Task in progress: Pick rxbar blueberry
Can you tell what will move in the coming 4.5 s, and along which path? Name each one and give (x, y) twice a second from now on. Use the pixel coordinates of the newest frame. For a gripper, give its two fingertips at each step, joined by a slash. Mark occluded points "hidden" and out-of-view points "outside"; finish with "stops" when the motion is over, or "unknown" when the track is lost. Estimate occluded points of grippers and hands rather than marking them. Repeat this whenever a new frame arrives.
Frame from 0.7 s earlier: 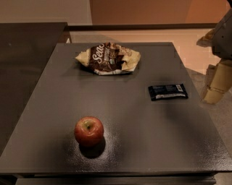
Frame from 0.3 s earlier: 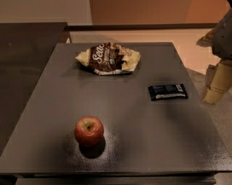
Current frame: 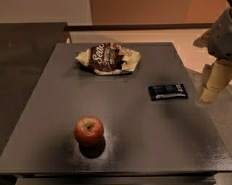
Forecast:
robot gripper: (202, 104)/(194, 44) (190, 99)/(183, 46) (184, 99)/(177, 51) (182, 102)/(174, 57) (182, 107)/(173, 64) (180, 113)/(170, 71) (176, 113)/(167, 76) (172, 109)/(165, 81) (170, 103)/(166, 84) (169, 95)/(166, 81)

